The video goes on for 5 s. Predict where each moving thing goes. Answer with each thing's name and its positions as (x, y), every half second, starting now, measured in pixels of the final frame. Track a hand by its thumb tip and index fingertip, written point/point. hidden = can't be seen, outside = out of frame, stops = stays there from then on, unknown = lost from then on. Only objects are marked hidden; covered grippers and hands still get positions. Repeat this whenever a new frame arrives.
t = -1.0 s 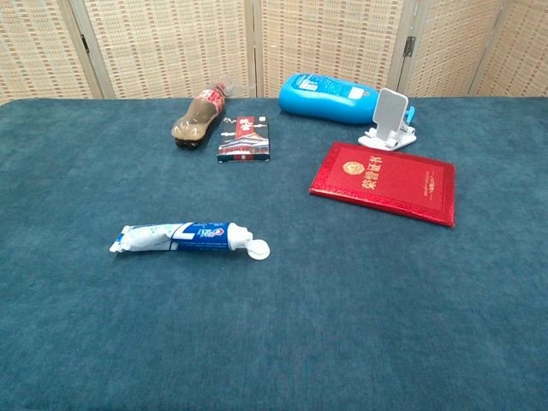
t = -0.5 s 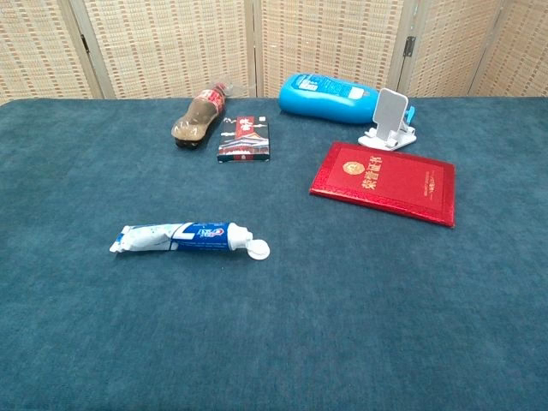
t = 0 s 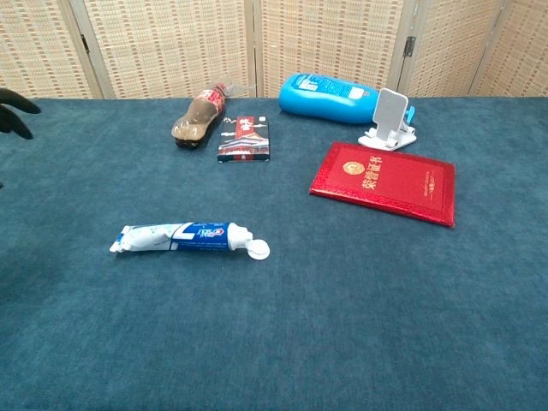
blue and white toothpaste tube: (188, 238) (188, 238) (188, 238) (188, 238) (188, 237) (188, 233) (180, 174) (190, 130) (192, 110) (191, 100) (189, 126)
left robot hand: (1, 185)/(39, 111) (113, 228)/(154, 171) (148, 247)/(176, 207) (162, 255)/(180, 225) (170, 246)/(183, 223) (172, 240)/(181, 218) (158, 183)/(170, 158) (161, 142)/(178, 111) (163, 127)/(181, 92) (162, 120)/(181, 82) (162, 139)/(181, 105)
right robot hand: outside outside outside outside outside outside outside (462, 128)/(509, 0) (359, 127)/(366, 0) (314, 120)/(316, 0) (287, 109)/(292, 0)

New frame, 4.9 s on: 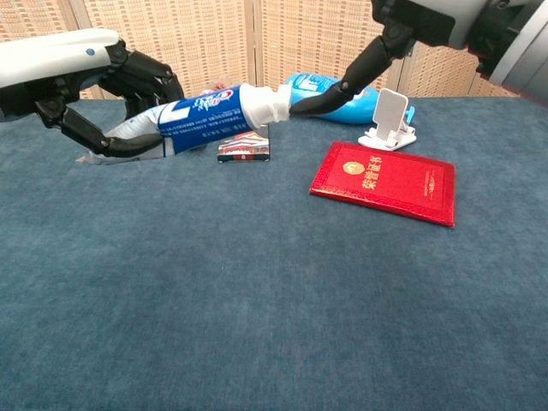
blue and white toothpaste tube: (190, 125) (186, 129) (175, 82) (188, 67) (185, 50) (191, 51) (180, 60) (174, 122) (170, 204) (168, 238) (168, 248)
left robot hand: (162, 138)/(181, 104) (161, 144)/(181, 109) (150, 104)/(165, 66) (162, 92)/(178, 52) (162, 80)/(175, 36) (169, 83)/(180, 33) (159, 85)/(174, 41) (156, 139)/(171, 101) (159, 213)/(177, 188) (134, 214)/(166, 152) outside
right robot hand: (290, 110)/(295, 0) (276, 107)/(278, 0) (262, 76)/(270, 0) (276, 13)/(245, 0) (263, 0)/(224, 0) (250, 0)/(213, 0) (235, 0)/(210, 0) (372, 0)/(360, 0) outside (448, 0)/(488, 0) outside

